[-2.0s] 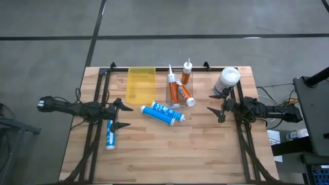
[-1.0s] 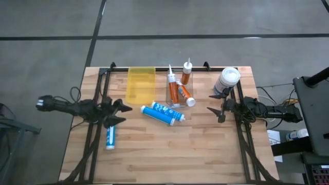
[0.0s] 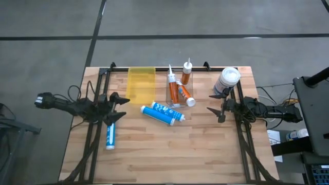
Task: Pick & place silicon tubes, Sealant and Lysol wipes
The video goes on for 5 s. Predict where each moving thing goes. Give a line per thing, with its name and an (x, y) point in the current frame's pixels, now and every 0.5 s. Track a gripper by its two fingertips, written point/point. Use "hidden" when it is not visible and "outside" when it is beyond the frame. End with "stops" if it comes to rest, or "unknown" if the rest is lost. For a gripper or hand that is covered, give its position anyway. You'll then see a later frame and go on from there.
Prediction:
robot's left gripper: (131, 101)/(128, 113) (120, 105)/(127, 117) (120, 121)/(125, 136) (122, 136)/(122, 153) (117, 124)/(128, 132) (102, 138)/(115, 142) (103, 145)/(115, 149) (103, 141)/(116, 145) (106, 142)/(117, 146) (109, 143)/(115, 146) (109, 141)/(115, 143)

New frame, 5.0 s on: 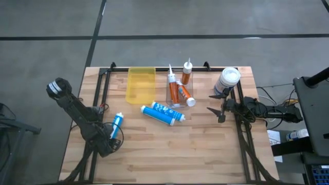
blue silicone tube: (115, 130) (122, 129) (139, 122) (140, 116) (136, 118) (137, 127) (144, 140) (152, 149) (153, 143) (144, 128) (133, 112)
robot's left gripper: (109, 141)/(115, 143) (117, 139)/(122, 143) (130, 121)/(134, 127) (135, 113)/(136, 113) (137, 115)/(137, 115) (144, 123)/(144, 124) (145, 135)/(148, 143) (152, 146)/(154, 153) (157, 143)/(159, 150) (147, 116)/(152, 123) (129, 103)/(135, 108)

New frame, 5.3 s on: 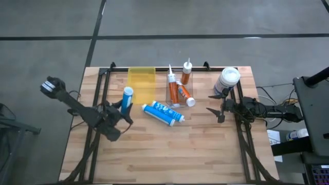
blue silicone tube: (126, 102) (122, 94) (119, 87) (122, 83) (126, 79) (133, 81) (141, 84) (142, 85) stops
robot's left gripper: (125, 99)/(131, 102) (121, 89)/(127, 92) (116, 83)/(123, 84) (114, 79)/(121, 78) (126, 75)/(131, 77) (130, 75)/(136, 77) (129, 74)/(137, 77) (140, 78)/(146, 83) (151, 92)/(153, 101) (158, 104)/(158, 114) (162, 120)/(160, 128)

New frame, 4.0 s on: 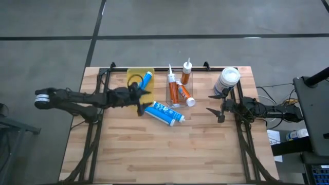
blue silicone tube: (158, 115) (159, 118) (159, 121) (160, 124) (162, 124) (163, 117) (147, 104) (131, 91) (133, 90) (135, 99) (138, 116)
robot's left gripper: (151, 92)/(153, 101) (158, 104)/(158, 114) (162, 120)/(160, 128) (164, 123)/(162, 130) (166, 117)/(165, 124) (170, 113)/(170, 120) (144, 89)/(150, 95) (130, 84)/(135, 90) (131, 80)/(137, 85) stops

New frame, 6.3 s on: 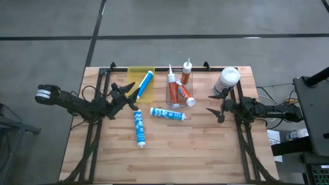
blue silicone tube: (139, 128) (139, 128) (139, 128) (139, 128) (139, 128) (140, 125) (147, 123) (150, 123) (153, 123) (154, 125) (154, 129)
blue silicone tube: (168, 114) (168, 114) (168, 114) (168, 114) (168, 114) (168, 114) (172, 113) (175, 113) (178, 115) (180, 117) (181, 118)
robot's left gripper: (134, 82)/(138, 87) (140, 97)/(143, 102) (148, 131)/(147, 137) (147, 131)/(152, 135) (142, 133)/(148, 136) (138, 132)/(145, 134) (143, 130)/(149, 131) (144, 130)/(150, 132) (148, 129)/(153, 131) (147, 131)/(153, 134) (147, 135)/(153, 137)

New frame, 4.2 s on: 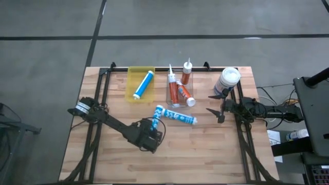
blue silicone tube: (155, 123) (154, 127) (154, 129) (155, 130) (156, 130) (157, 127) (158, 124) (157, 118) (151, 104) (134, 85) (131, 81)
blue silicone tube: (179, 117) (180, 117) (182, 118) (184, 119) (186, 119) (189, 121) (192, 124) stops
robot's left gripper: (148, 129)/(154, 132) (147, 135)/(153, 137) (147, 134)/(153, 137) (147, 134)/(153, 137) (152, 133)/(157, 137) (156, 132)/(162, 138) (153, 128)/(159, 134) (153, 118)/(159, 122) (149, 104)/(155, 108) (132, 90)/(139, 91) (129, 85)/(135, 86)

